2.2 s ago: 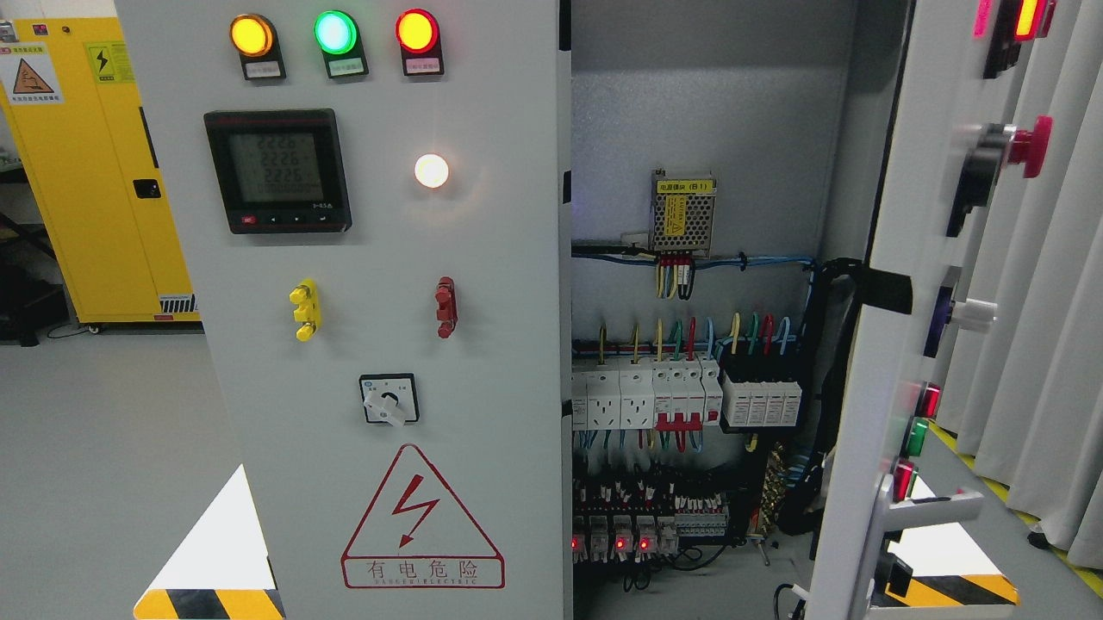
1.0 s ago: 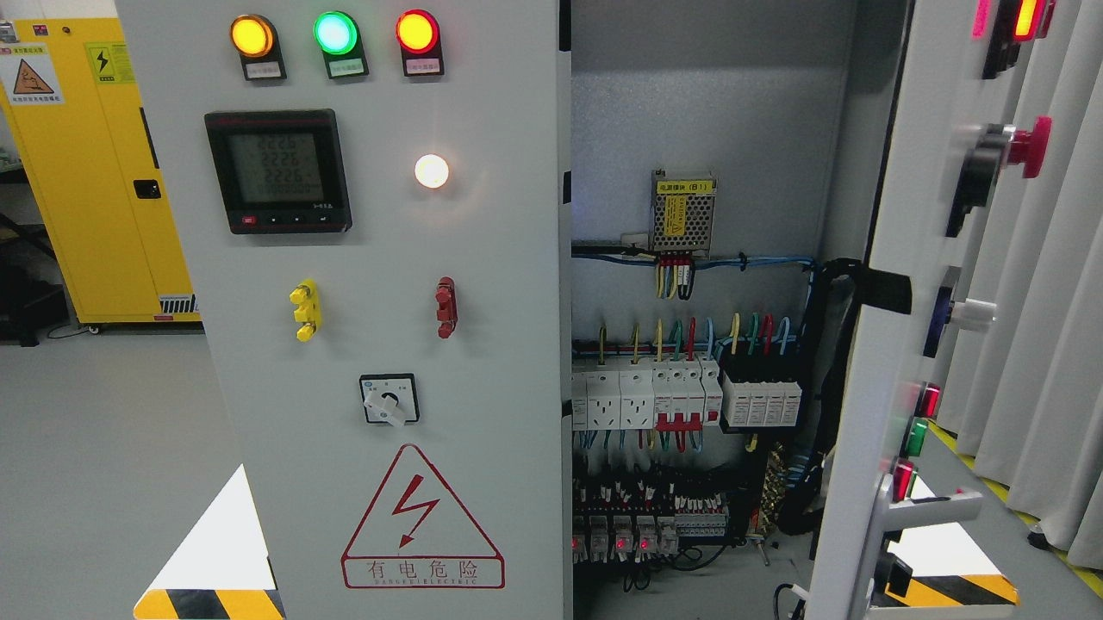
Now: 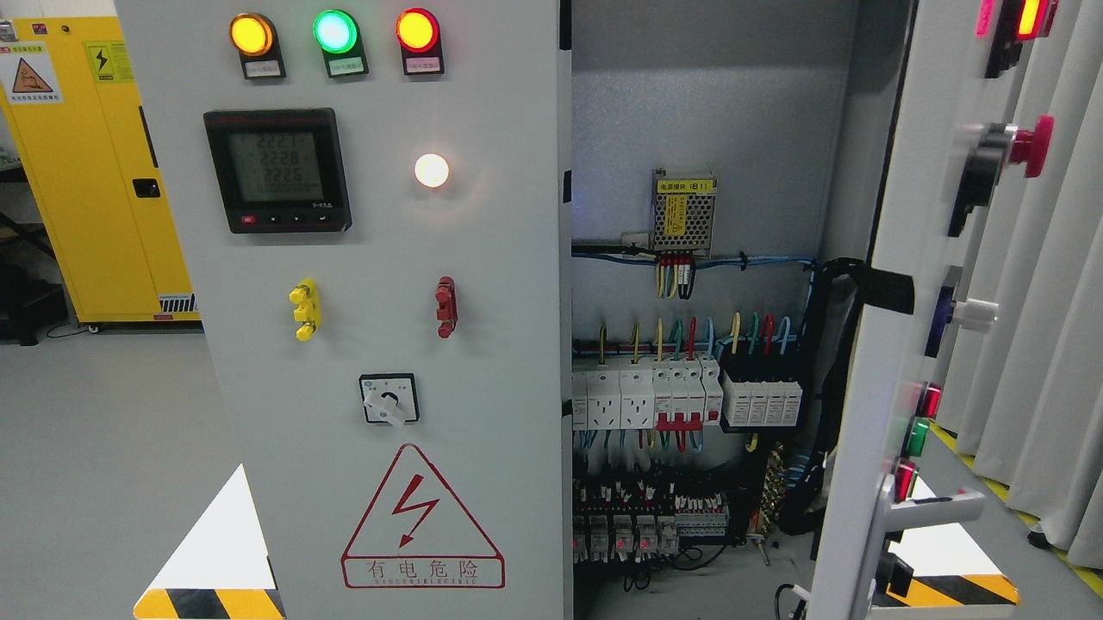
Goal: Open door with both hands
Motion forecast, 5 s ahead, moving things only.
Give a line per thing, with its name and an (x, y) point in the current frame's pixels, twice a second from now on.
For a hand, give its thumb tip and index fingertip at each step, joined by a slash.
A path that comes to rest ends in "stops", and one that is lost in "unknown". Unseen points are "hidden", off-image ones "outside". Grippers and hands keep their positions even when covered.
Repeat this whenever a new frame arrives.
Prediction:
grey cabinet door with handle and red stop button: (922, 307) (922, 307) (922, 307) (922, 307) (922, 307) (922, 307) (922, 307) (932, 307) (962, 308) (989, 313) (997, 318)
left robot hand: outside outside (363, 532)/(534, 558) (423, 432)/(593, 471) (503, 326)/(660, 371) (589, 260)/(737, 315) (661, 229)/(816, 295) (728, 212)/(887, 288) (789, 223)/(953, 305) (850, 237)/(1019, 318) (898, 234)/(1052, 310)

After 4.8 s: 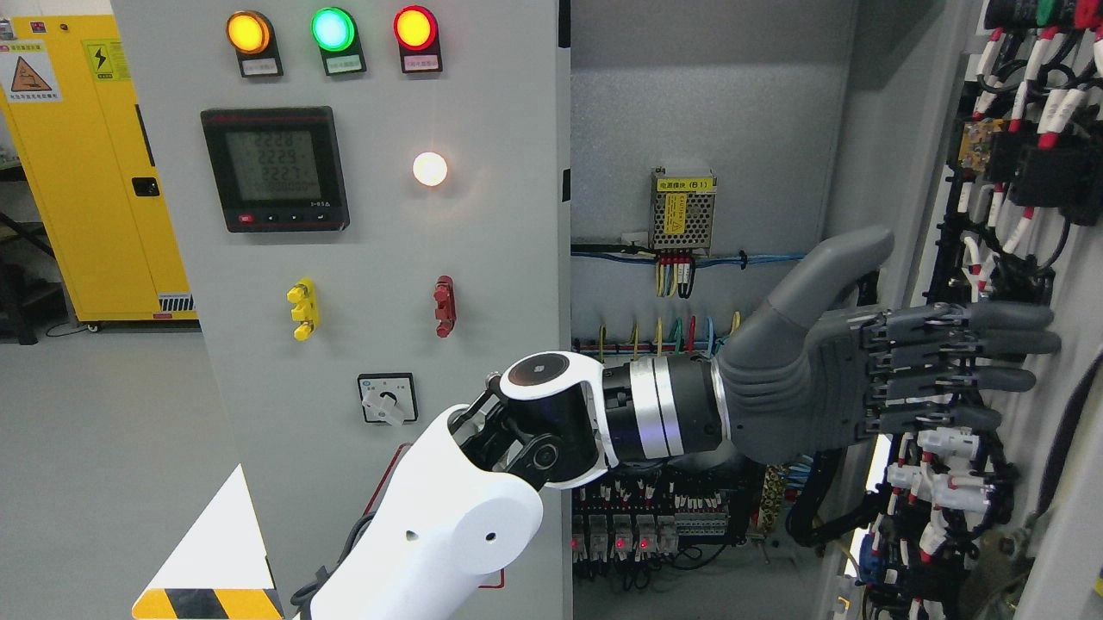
grey cabinet door with handle and red stop button: (996, 317) (1000, 320) (1003, 324) (1006, 327) (1010, 331) stops
left robot hand: (888, 238)/(1050, 317) (913, 229)/(1056, 298) (965, 232)/(1101, 308) (1029, 243)/(1101, 320) (1084, 248)/(1101, 327) (1101, 270)/(1101, 349) (1101, 278)/(1101, 357) (1101, 286)/(1101, 365) (1101, 294)/(1101, 372) (929, 346)/(1009, 396) (754, 455)/(857, 469)

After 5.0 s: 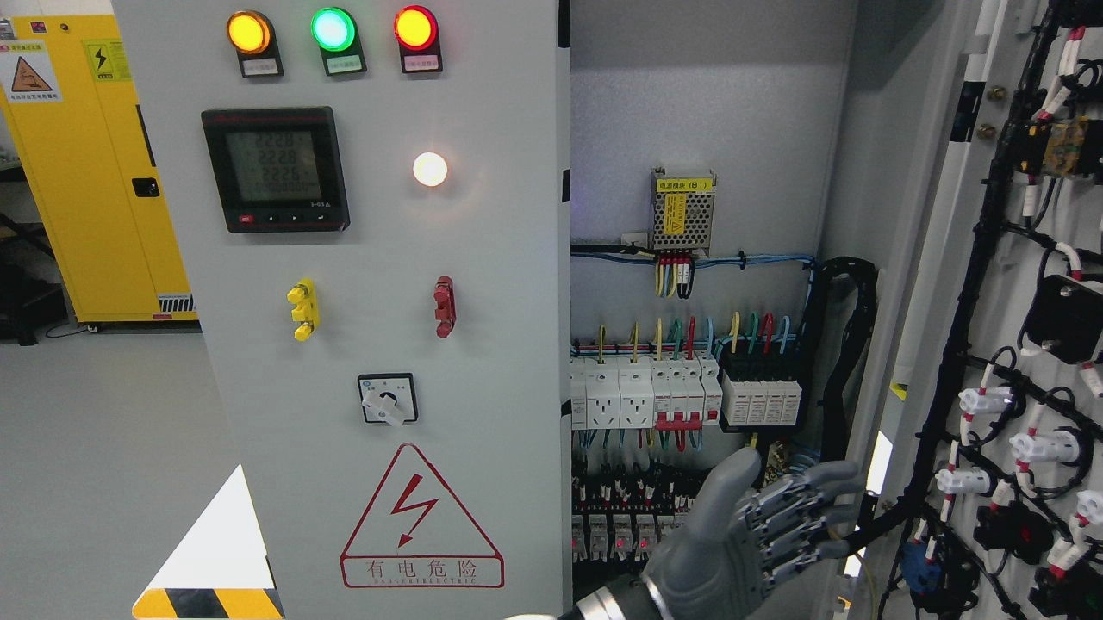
left robot hand: (751, 456)/(855, 470) (707, 606)/(798, 618) outside outside outside outside outside outside outside outside outside

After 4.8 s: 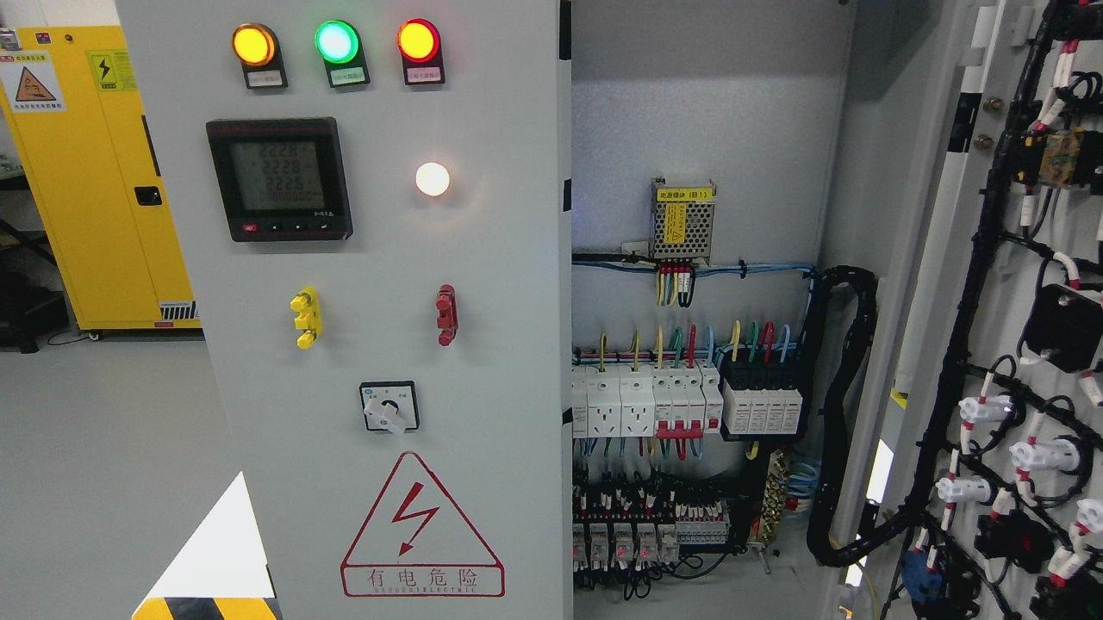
right robot hand: outside outside (719, 559)/(658, 482) (687, 477)/(640, 420) (655, 395)/(621, 358) (628, 328)/(604, 308) (622, 322)/(590, 307) (625, 305)/(580, 296) (627, 300)/(564, 289) (638, 305)/(557, 293) (639, 301)/(555, 293)

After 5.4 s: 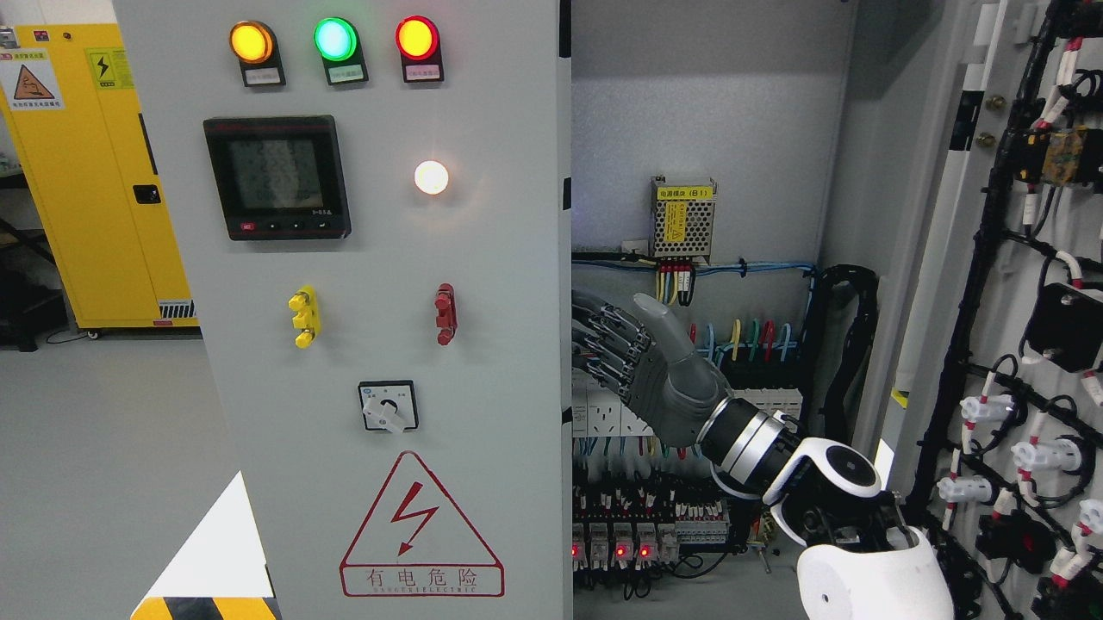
grey cabinet door with meter and warning sign: (376, 296) (376, 296) (375, 296) (366, 296) (309, 296) (169, 323) (100, 345) stops
right robot hand: (639, 298)/(553, 293) (632, 289)/(548, 291) (618, 287)/(535, 291) (605, 288)/(522, 293) (598, 296)/(515, 297) (599, 318)/(511, 314) (574, 365)/(483, 356) outside outside outside outside

